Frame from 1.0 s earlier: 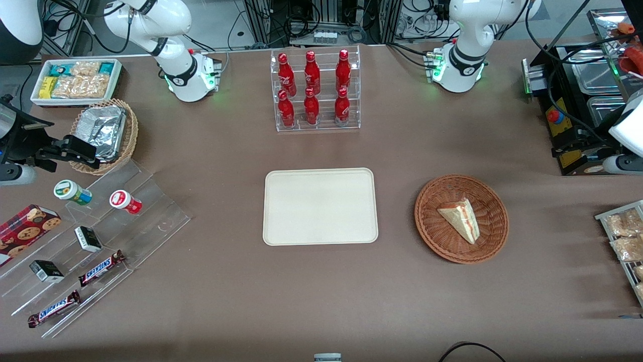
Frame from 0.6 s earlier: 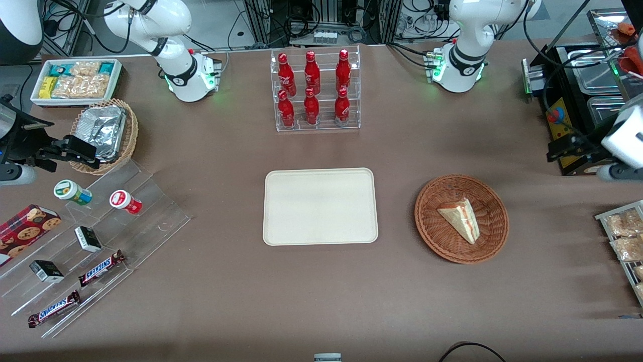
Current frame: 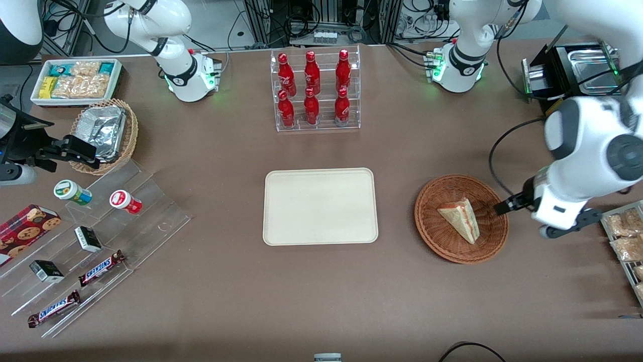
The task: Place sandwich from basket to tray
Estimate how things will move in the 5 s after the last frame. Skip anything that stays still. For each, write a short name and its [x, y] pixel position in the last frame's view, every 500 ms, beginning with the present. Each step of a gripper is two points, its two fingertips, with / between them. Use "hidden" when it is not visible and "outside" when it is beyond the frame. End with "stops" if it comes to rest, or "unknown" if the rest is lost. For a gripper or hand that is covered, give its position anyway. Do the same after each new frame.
triangular sandwich: [461, 219] [461, 219] [461, 219] [461, 219] [461, 219] [465, 218] [451, 211] [416, 210] [373, 206] [341, 201] [334, 203]
gripper: [500, 209]/[530, 197] [472, 219]/[495, 202] [463, 219]/[484, 202] [460, 218]/[480, 201] [454, 217]/[470, 204] [460, 213]/[466, 208] [451, 201]/[455, 198] [409, 190]/[414, 189] [368, 187]/[373, 186] [338, 183]/[342, 183] [332, 188]/[336, 188]

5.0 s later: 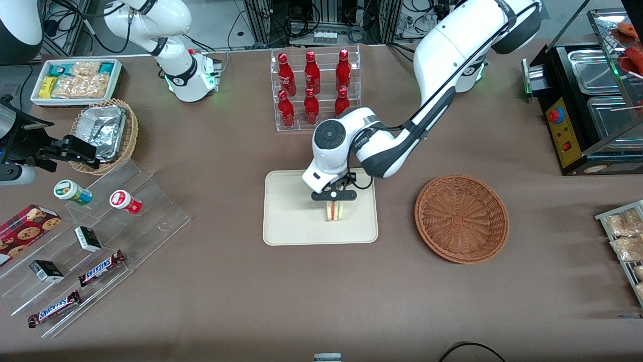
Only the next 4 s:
gripper: [332, 188]/[337, 188] [328, 191]/[333, 191] [328, 196]/[350, 193] [351, 191]/[383, 185] [417, 178]/[454, 170] [461, 170]/[502, 164] [500, 164]/[542, 160] [550, 152]/[594, 150] [563, 142]/[606, 142]

